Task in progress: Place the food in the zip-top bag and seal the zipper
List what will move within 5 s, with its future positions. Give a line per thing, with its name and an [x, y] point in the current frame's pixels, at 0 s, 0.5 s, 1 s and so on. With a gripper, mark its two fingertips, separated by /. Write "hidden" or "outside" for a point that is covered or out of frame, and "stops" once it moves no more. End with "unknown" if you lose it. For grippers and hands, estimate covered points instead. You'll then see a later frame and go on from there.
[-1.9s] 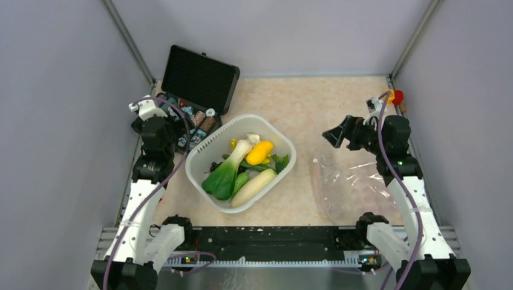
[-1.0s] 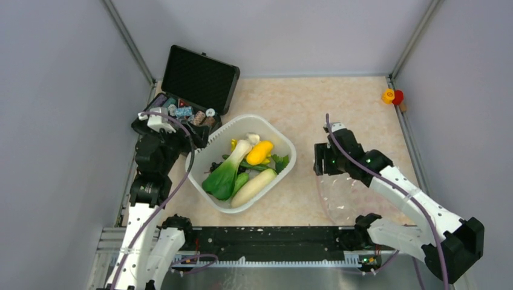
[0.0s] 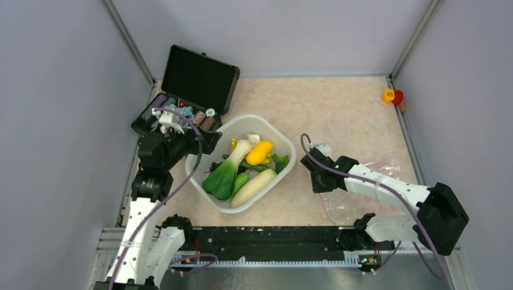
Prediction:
clear zip-top bag: [359, 187] [360, 187] [347, 176] [340, 169] [340, 169] [340, 169] [339, 168] [338, 167] [341, 166] stops
robot's left gripper: [202, 129]/[220, 132] [214, 132]/[229, 139] [260, 149]/[271, 165] [288, 164]/[300, 179] [301, 163]/[312, 174] [306, 163]/[312, 170] [305, 164]/[314, 172] [309, 168]/[309, 168] [304, 157]/[304, 157] [309, 162]/[309, 162] [310, 163]/[310, 163]
robot's right gripper: [317, 188]/[320, 188] [320, 187]/[320, 187] [312, 158]/[312, 158] [312, 157]/[312, 157] [312, 157]/[312, 157] [313, 157]/[313, 157] [316, 157]/[316, 157] [322, 157]/[322, 157] [338, 166]/[338, 166] [317, 159]/[323, 161] [312, 156]/[321, 158]

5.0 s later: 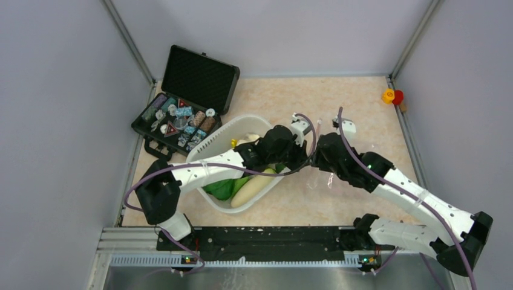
clear zip-top bag: [341, 163] [339, 160] [334, 159] stops
green and white bok choy: [227, 171] [227, 171] [227, 171] [227, 171] [227, 171] [227, 171] [227, 171] [227, 171] [228, 170] [227, 161] [250, 163]
robot's left gripper: [310, 163]/[310, 163] [310, 160]/[310, 160] [298, 155]/[298, 155] [297, 152]/[297, 152] [289, 150]/[298, 154] [275, 146]/[292, 156] [233, 144]/[254, 149] [217, 163]/[239, 170] [219, 172]/[234, 177] [223, 166]/[227, 167] [245, 160]/[248, 162]
robot's right gripper: [313, 156]/[322, 158] [324, 158]/[324, 158] [321, 153]/[321, 153] [335, 158]/[335, 158] [329, 158]/[329, 158] [322, 154]/[322, 154] [319, 156]/[319, 156] stops

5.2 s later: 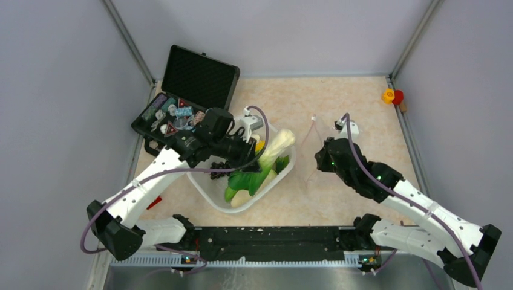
clear zip-top bag: [332, 156] [333, 154] [334, 154] [338, 155] [341, 156] [343, 157] [344, 159] [343, 162] [341, 166] [340, 169] [340, 170]
green and white bok choy: [260, 163] [284, 173] [283, 169] [286, 165] [289, 173] [291, 186] [294, 199] [293, 203] stops
robot's left gripper: [259, 167]/[261, 170] [279, 177]/[281, 179] [276, 171]/[279, 173] [281, 168]/[284, 170] [286, 168]/[289, 170] [285, 164]/[296, 172] [280, 167]/[295, 179] [276, 178]/[289, 194] [281, 197]/[296, 216] [277, 204]/[295, 222] [278, 208]/[289, 219]
robot's right gripper: [316, 154]/[316, 154] [316, 153]/[316, 153] [316, 154]/[316, 154] [313, 156]/[313, 156] [308, 162]/[308, 162] [315, 163]/[315, 163] [312, 161]/[312, 161] [311, 165]/[311, 165] [314, 174]/[314, 174] [315, 179]/[315, 179] [315, 180]/[315, 180]

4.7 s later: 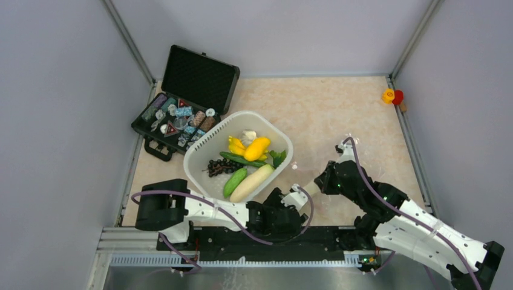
clear zip-top bag: [340, 170] [341, 170] [348, 157] [348, 151] [344, 153] [343, 153] [337, 178] [327, 156] [325, 155] [321, 150] [322, 150]
green and white bok choy: [292, 204] [292, 204] [306, 181] [308, 171] [309, 166] [316, 154] [317, 187] [320, 169] [322, 166] [316, 162] [321, 163]
robot's left gripper: [276, 206]/[294, 223] [283, 209]/[286, 212] [285, 187]/[286, 189] [291, 180]/[293, 181] [300, 177]/[301, 178] [302, 160]/[306, 161] [299, 144]/[314, 153] [267, 136]/[286, 152] [274, 147]/[292, 160] [251, 140]/[274, 150] [225, 136]/[250, 140]
robot's right gripper: [315, 179]/[315, 179] [315, 180]/[315, 180] [311, 181]/[311, 181] [308, 174]/[308, 174] [306, 173]/[306, 173] [306, 169]/[306, 169] [315, 167]/[315, 167] [335, 145]/[335, 145] [338, 129]/[338, 129] [331, 136]/[331, 136] [325, 143]/[325, 143]

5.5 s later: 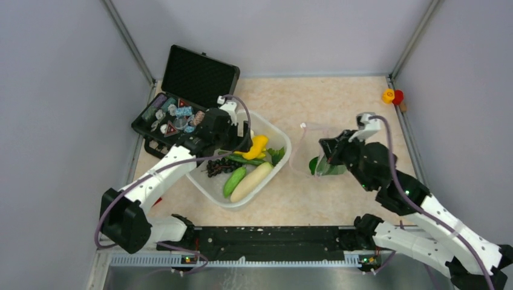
clear zip-top bag: [325, 153] [320, 159] [318, 162] [318, 163] [319, 162] [317, 162] [314, 163] [314, 162] [320, 153] [326, 143] [320, 146]
green and white bok choy: [330, 166] [325, 172] [323, 174] [324, 175] [325, 174] [323, 173] [319, 173] [319, 172] [317, 164] [314, 154] [315, 160]
yellow oval squash: [256, 147] [256, 148] [256, 148] [256, 139] [267, 148] [278, 157] [286, 158] [294, 164] [305, 153] [317, 138] [319, 142]
robot's left gripper: [230, 140]/[252, 144] [241, 148]/[259, 152] [246, 150]/[259, 153] [245, 147]/[255, 150] [250, 147]/[259, 151] [273, 167]/[281, 174] [282, 162]/[291, 168] [284, 157]/[296, 164] [280, 149]/[295, 160] [264, 139]/[282, 152] [265, 142]/[283, 155]
robot's right gripper: [320, 139]/[320, 139] [307, 149]/[307, 149] [311, 150]/[311, 150] [312, 149]/[312, 149] [312, 151]/[312, 151] [309, 149]/[309, 149] [301, 151]/[301, 151] [302, 150]/[302, 150] [310, 149]/[310, 149] [352, 126]/[352, 126] [334, 138]/[334, 138]

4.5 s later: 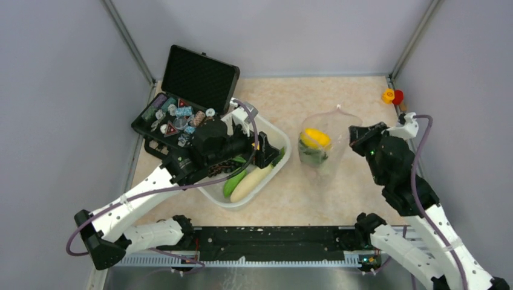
clear zip-top bag: [326, 143] [321, 146] [317, 149] [322, 154] [327, 160] [330, 163] [328, 163] stops
green and white bok choy: [314, 154] [315, 160] [316, 164] [322, 168] [329, 172] [333, 174] [331, 173] stops
yellow oval squash: [317, 138] [318, 141] [322, 142] [328, 145] [333, 148] [335, 151] [333, 150] stops
yellow banana bunch: [248, 150] [248, 150] [248, 150] [247, 149] [247, 149] [247, 148] [245, 147] [246, 146] [246, 146] [247, 146] [240, 134]
robot's left gripper: [263, 138]/[281, 152] [265, 142]/[283, 155] [262, 141]/[282, 153] [220, 141]/[243, 143] [216, 142]/[238, 142] [226, 143]/[240, 143] [222, 142]/[234, 141] [226, 135]/[235, 134] [226, 139]/[232, 138] [229, 140]/[230, 140] [220, 127]/[221, 127]
robot's right gripper: [351, 126]/[351, 126] [334, 140]/[334, 140] [331, 127]/[331, 127] [340, 135]/[340, 135] [350, 135]/[350, 135] [327, 149]/[327, 149] [325, 147]/[325, 147] [324, 148]/[324, 148] stops

